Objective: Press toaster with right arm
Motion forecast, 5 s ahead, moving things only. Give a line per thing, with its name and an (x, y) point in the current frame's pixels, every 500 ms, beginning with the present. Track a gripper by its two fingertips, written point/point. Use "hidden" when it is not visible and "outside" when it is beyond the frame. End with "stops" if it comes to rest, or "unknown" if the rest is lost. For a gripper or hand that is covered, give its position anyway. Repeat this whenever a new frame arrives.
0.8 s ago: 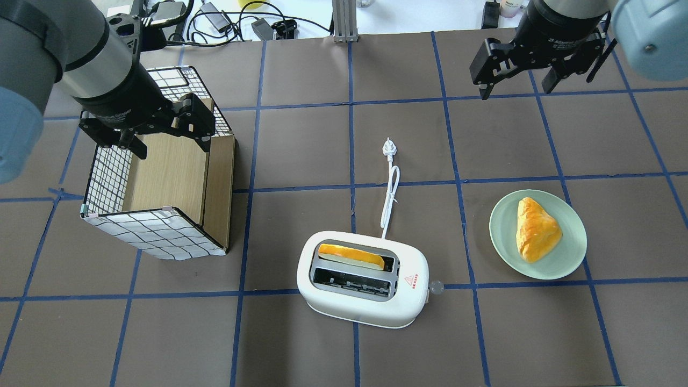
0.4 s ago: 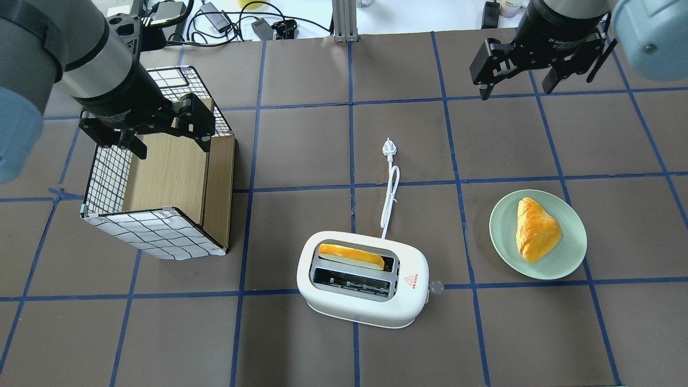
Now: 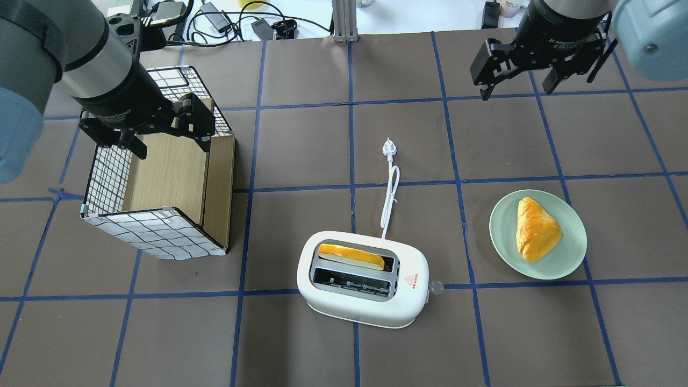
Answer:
robot's right gripper: (486, 95)/(544, 89) (489, 105)/(549, 101) (498, 153)/(561, 151) (497, 171)/(560, 169) (496, 169)/(559, 167) (496, 175)/(559, 176) (484, 214)/(541, 216) (470, 257)/(504, 260) (459, 280)/(461, 280) (443, 287)/(444, 287) (442, 290)/(442, 290)

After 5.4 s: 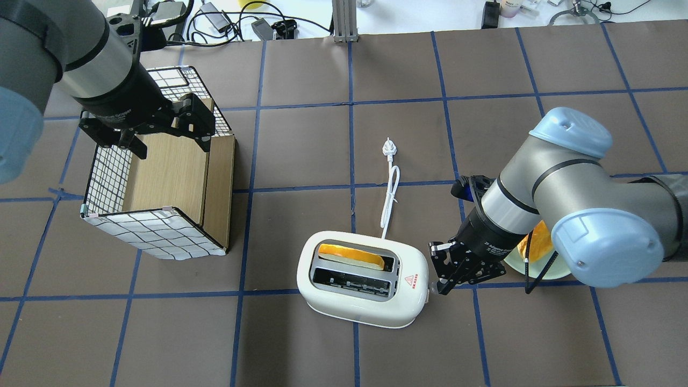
robot's right gripper: (441, 289)/(441, 289) (438, 287)/(439, 287) (436, 285)/(436, 285) (435, 281)/(435, 281) (435, 280)/(435, 280) (454, 245)/(454, 245) (490, 184)/(490, 184) (501, 143)/(506, 143) (499, 107)/(539, 101) (491, 89)/(550, 79) (481, 91)/(538, 85)

